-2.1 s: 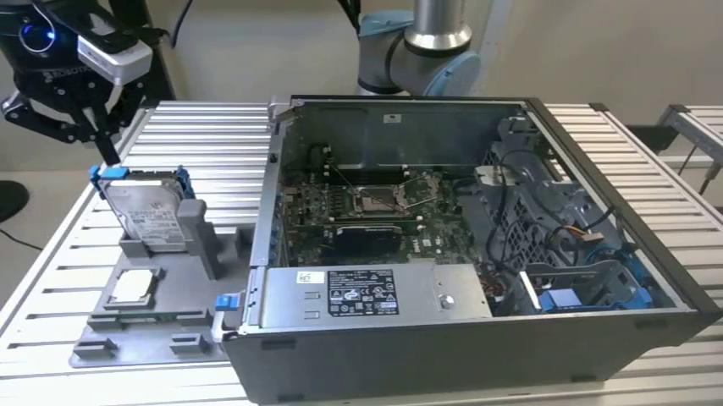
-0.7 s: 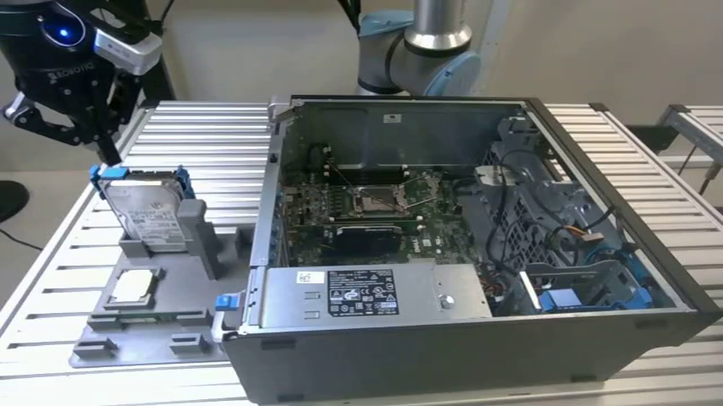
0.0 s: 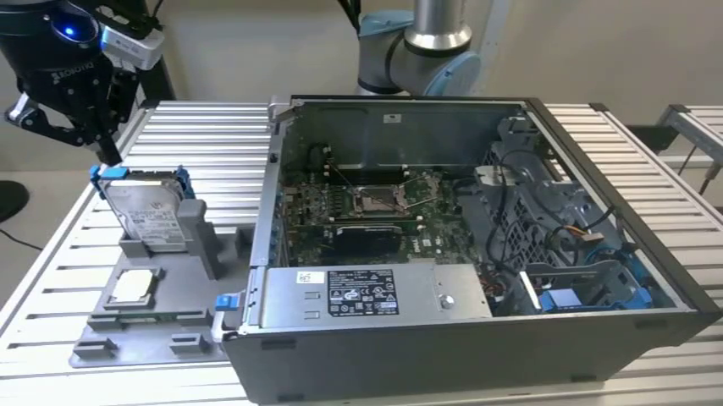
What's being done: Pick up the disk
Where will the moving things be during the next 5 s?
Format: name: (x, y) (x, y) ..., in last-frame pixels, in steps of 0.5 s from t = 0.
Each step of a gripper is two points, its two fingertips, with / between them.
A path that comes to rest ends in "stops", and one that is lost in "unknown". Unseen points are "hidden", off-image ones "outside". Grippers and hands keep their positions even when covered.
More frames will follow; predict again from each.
gripper: (114, 162)/(114, 162) (114, 162)/(114, 162) (114, 162)/(114, 162) (114, 162)/(114, 162) (114, 161)/(114, 161) (116, 160)/(116, 160) (116, 159)/(116, 159) (116, 157)/(116, 157) (108, 152)/(108, 152) (108, 154)/(108, 154) (120, 124)/(84, 170)

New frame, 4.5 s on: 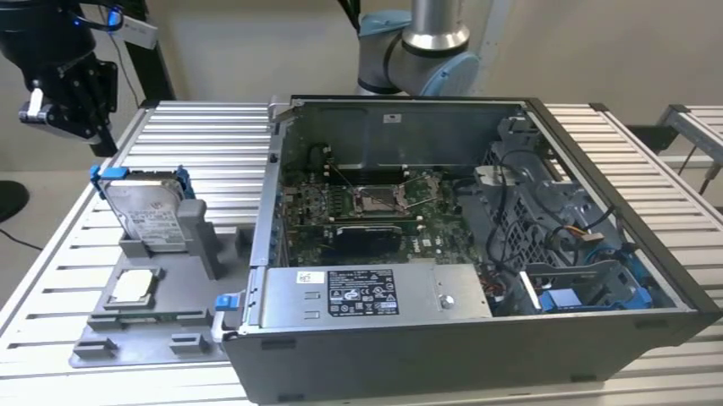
gripper: (108, 154)/(108, 154) (120, 124)/(84, 170) (119, 124)/(85, 170) (116, 125)/(88, 170) (114, 126)/(92, 172) (115, 131)/(96, 177) (118, 137)/(100, 183) (121, 143)/(103, 189) (122, 149)/(104, 195) (125, 154)/(107, 200) (128, 159)/(111, 205)

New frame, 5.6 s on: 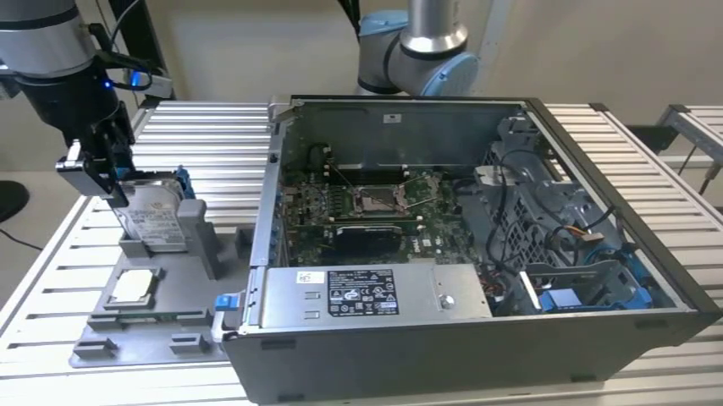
gripper: (132, 166)/(115, 211) (134, 170)/(118, 216) (134, 171)/(119, 217) (131, 200)/(131, 200) (131, 201)/(131, 201) (131, 201)/(131, 201) (131, 201)/(131, 201) (131, 201)/(131, 201) (130, 200)/(130, 200) (128, 197)/(128, 197) (127, 194)/(127, 194)

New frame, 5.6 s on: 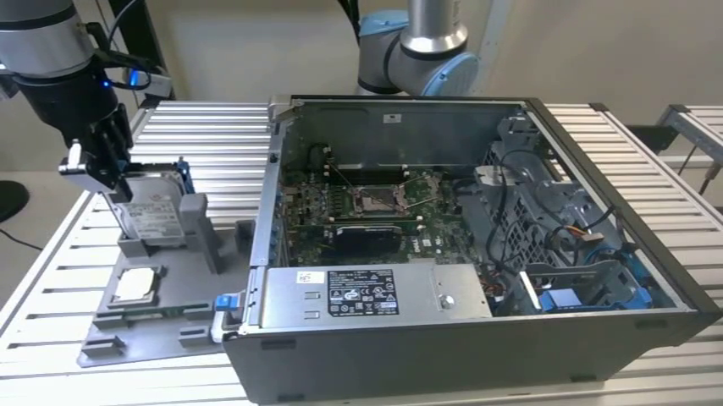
hard disk in blue caddy: (150, 203) (149, 201) (147, 197) (145, 192) (142, 184) (138, 177) (133, 162) (127, 150) (119, 133) (110, 119) (103, 104)
gripper: (128, 192)/(128, 192) (128, 192)/(128, 192) (125, 187)/(125, 187) (121, 180)/(121, 180) (116, 172)/(116, 172) (111, 162)/(111, 162) (105, 150)/(105, 150) (96, 134)/(96, 134) (87, 117)/(87, 117) (78, 98)/(78, 98) (67, 78)/(67, 78)

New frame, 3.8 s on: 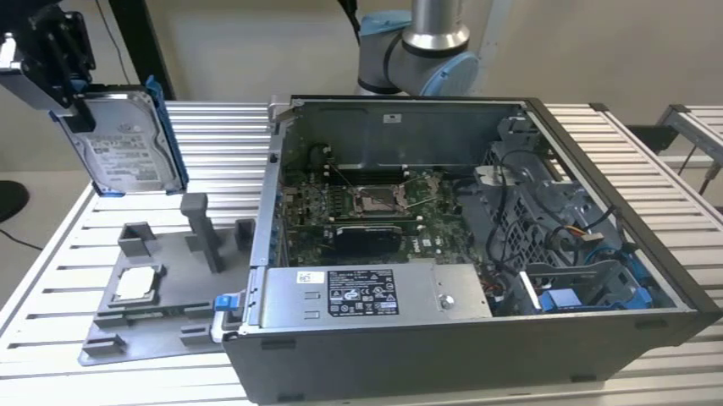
hard disk in blue caddy: (122, 139) (114, 125) (106, 110) (98, 95) (91, 80) (84, 64) (89, 64) (116, 64) (139, 64) (159, 64) (182, 64)
gripper: (91, 124)/(91, 124) (82, 106)/(82, 106) (71, 87)/(71, 87) (61, 66)/(61, 66) (51, 47)/(51, 47) (46, 38)/(46, 38) (54, 38)/(54, 38) (79, 38)/(79, 38) (104, 38)/(104, 38) (130, 38)/(130, 38) (155, 38)/(155, 38)

